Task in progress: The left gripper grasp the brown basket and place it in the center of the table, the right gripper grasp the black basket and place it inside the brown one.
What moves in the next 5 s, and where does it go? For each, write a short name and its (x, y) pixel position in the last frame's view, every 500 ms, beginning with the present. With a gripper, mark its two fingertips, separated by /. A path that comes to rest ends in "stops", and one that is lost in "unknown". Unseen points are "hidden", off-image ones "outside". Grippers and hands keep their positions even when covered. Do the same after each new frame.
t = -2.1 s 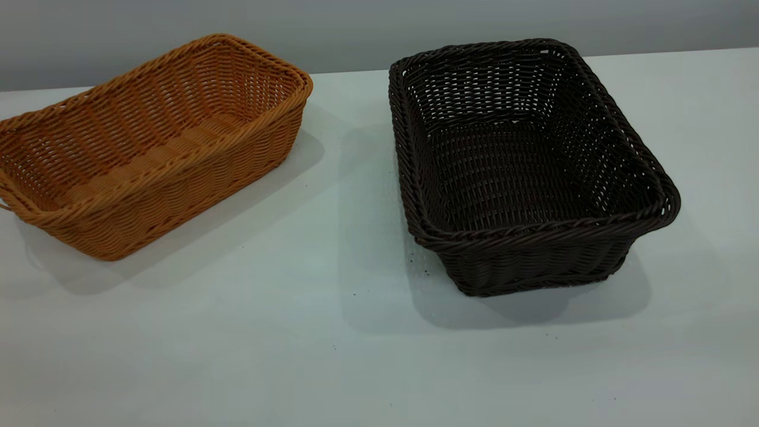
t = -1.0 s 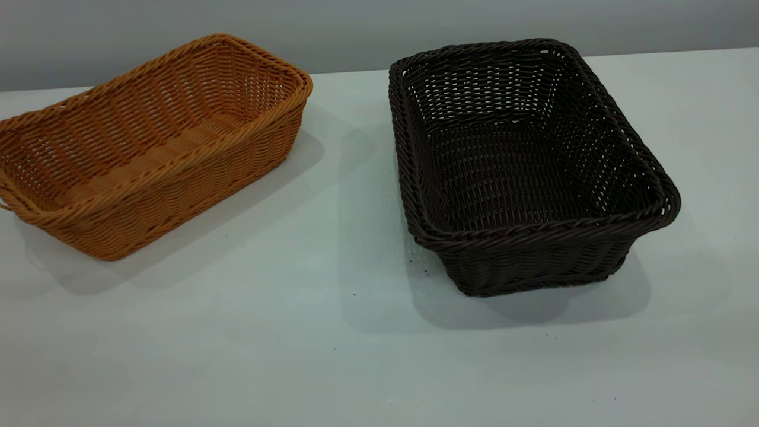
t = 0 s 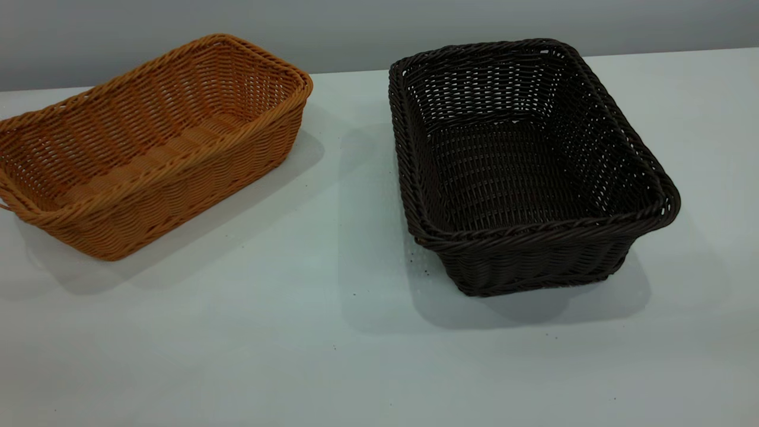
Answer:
robot's left gripper: outside outside outside outside outside/(35, 73) (76, 133)/(115, 164) (125, 149)/(160, 175) (154, 175)/(187, 201) (170, 181)/(201, 208) stops
robot's right gripper: outside outside outside outside outside outside outside outside (544, 22)/(573, 100) (503, 120)/(532, 189) (518, 159)/(545, 222)

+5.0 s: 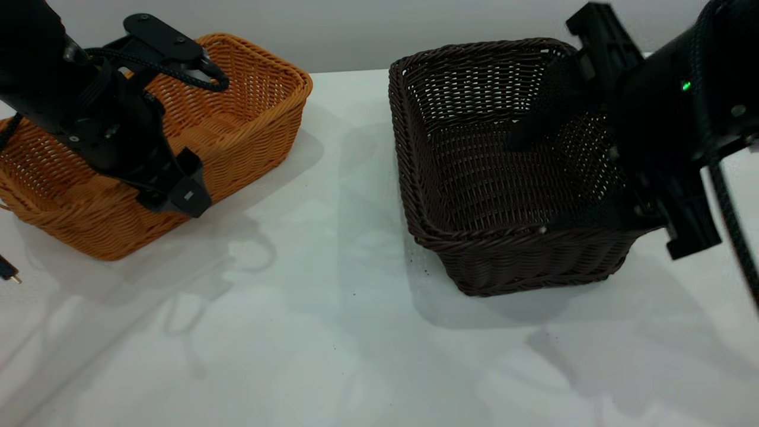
black wicker basket: (529, 166) (529, 166) (528, 165) (528, 163) (528, 163) (528, 163) (520, 160) (502, 157) (473, 160) (501, 145) (490, 145)
robot's left gripper: (170, 180)/(202, 207) (168, 189)/(199, 216) (168, 191)/(199, 218) (168, 192)/(199, 219) (167, 194)/(198, 221) (168, 194)/(200, 220) (168, 194)/(200, 219) (168, 196)/(200, 222) (167, 197)/(199, 223) (172, 176)/(204, 203) (188, 187)/(213, 211)
robot's right gripper: (518, 159)/(545, 222) (504, 201)/(531, 262) (496, 210)/(521, 263) (512, 219)/(536, 269) (532, 217)/(556, 267) (535, 215)/(560, 264) (537, 220)/(557, 260) (530, 279)/(540, 298) (525, 290)/(532, 302) (561, 235)/(567, 247) (552, 238)/(559, 249)

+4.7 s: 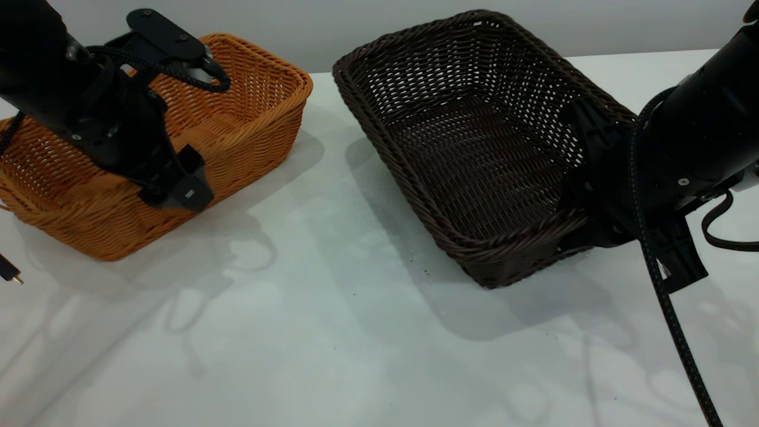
brown wicker basket: (154, 146) (157, 149) (159, 158) (194, 177) (262, 205) (323, 230) (333, 237) (342, 244) (337, 245) stops
black wicker basket: (493, 145) (487, 145) (497, 74) (524, 65) (509, 36) (487, 6) (481, 10) (475, 15) (471, 16) (467, 21) (398, 45)
robot's left gripper: (174, 174)/(204, 202) (196, 190)/(210, 204) (195, 219)/(200, 225) (221, 271)/(223, 277) (264, 317)/(266, 325) (319, 358)/(320, 368) (325, 372)/(326, 382) (326, 369)/(327, 384) (336, 292)/(344, 360) (355, 132)/(375, 206) outside
robot's right gripper: (557, 237)/(563, 248) (552, 238)/(560, 249) (530, 150)/(537, 161) (598, 136)/(605, 147) (587, 66)/(594, 76) (578, 17)/(587, 27) (582, 27)/(592, 35) (582, 28)/(591, 37) (582, 29)/(591, 37) (581, 31)/(591, 40) (548, 13)/(558, 21)

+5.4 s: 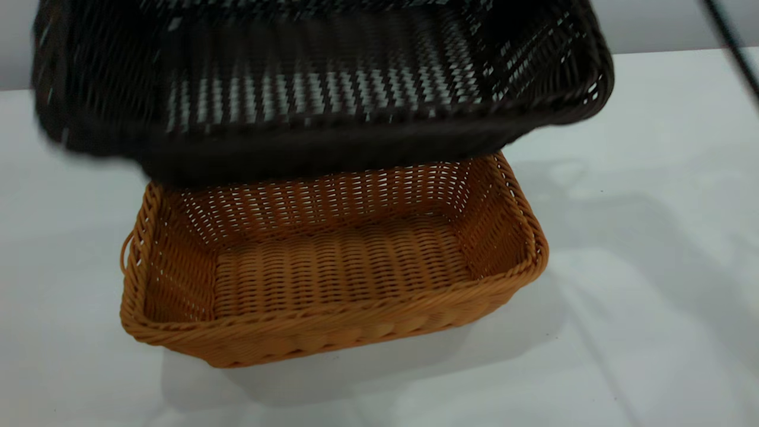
brown wicker basket: (334, 244) (334, 244) (334, 244) (338, 241) (341, 238) (350, 239) (362, 243) (366, 247) (376, 257) (381, 262) (381, 262)
black wicker basket: (323, 69) (325, 134) (332, 146) (336, 168) (340, 190) (345, 204) (351, 211) (356, 216) (369, 230) (376, 238) (376, 238)
robot's right gripper: (495, 36)/(506, 40) (485, 114)/(496, 116) (487, 132)/(498, 135) (487, 161)/(498, 163) (492, 176)/(503, 179) (494, 181)/(510, 183) (465, 170)/(518, 182) (473, 175)/(527, 184) (467, 136)/(523, 143) (452, 127)/(508, 140) (459, 113)/(516, 123)

